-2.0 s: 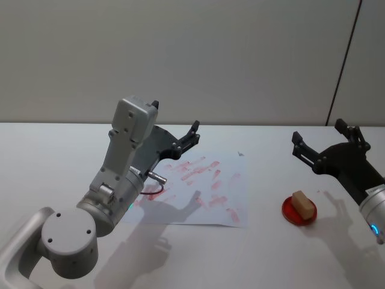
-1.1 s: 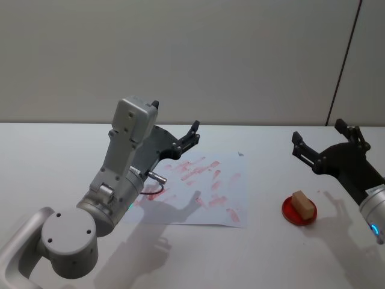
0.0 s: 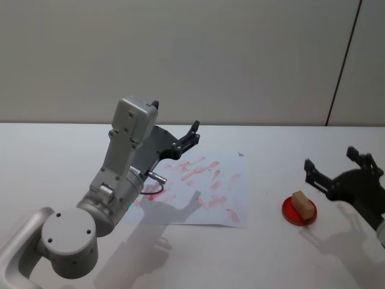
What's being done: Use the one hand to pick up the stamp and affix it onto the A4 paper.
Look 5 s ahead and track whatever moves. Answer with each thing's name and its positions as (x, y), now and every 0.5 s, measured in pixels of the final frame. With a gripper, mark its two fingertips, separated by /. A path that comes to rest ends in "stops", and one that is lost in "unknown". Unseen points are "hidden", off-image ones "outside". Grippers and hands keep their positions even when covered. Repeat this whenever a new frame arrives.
wooden stamp: (303, 205) (303, 205) (303, 205) (303, 205) (303, 205) (303, 203) (303, 198) (304, 198) (305, 198) (294, 197) (265, 192)
robot's right gripper: (307, 167)/(346, 155) (307, 194)/(345, 179) (293, 205)/(329, 190) (284, 212)/(318, 197) (284, 211)/(309, 199) (291, 208)/(301, 203) (294, 203)/(301, 199) (297, 191)/(305, 188) (301, 202)/(309, 199) (288, 190)/(295, 187) (254, 179)/(262, 175)

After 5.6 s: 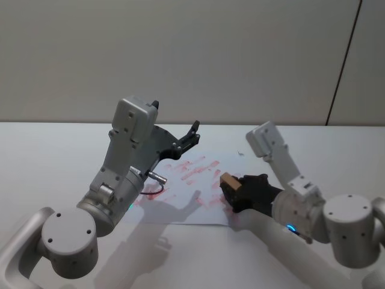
wooden stamp: (230, 185) (232, 187) (233, 188) (234, 188) (234, 188) (235, 188) (233, 160) (260, 156) (278, 168) (291, 183) (304, 198)
robot's right gripper: (222, 189)/(228, 184) (212, 194)/(218, 189) (215, 186)/(221, 181) (229, 194)/(235, 189) (230, 196)/(236, 192) (228, 192)/(234, 187) (223, 161)/(229, 158) (253, 158)/(260, 154) (280, 173)/(288, 170) (294, 192)/(302, 188) (295, 202)/(303, 198)

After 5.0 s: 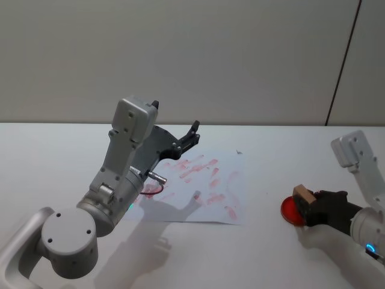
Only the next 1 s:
wooden stamp: (304, 198) (301, 206) (301, 206)
robot's right gripper: (295, 202)/(303, 198) (286, 208)/(308, 196) (282, 211)/(313, 194)

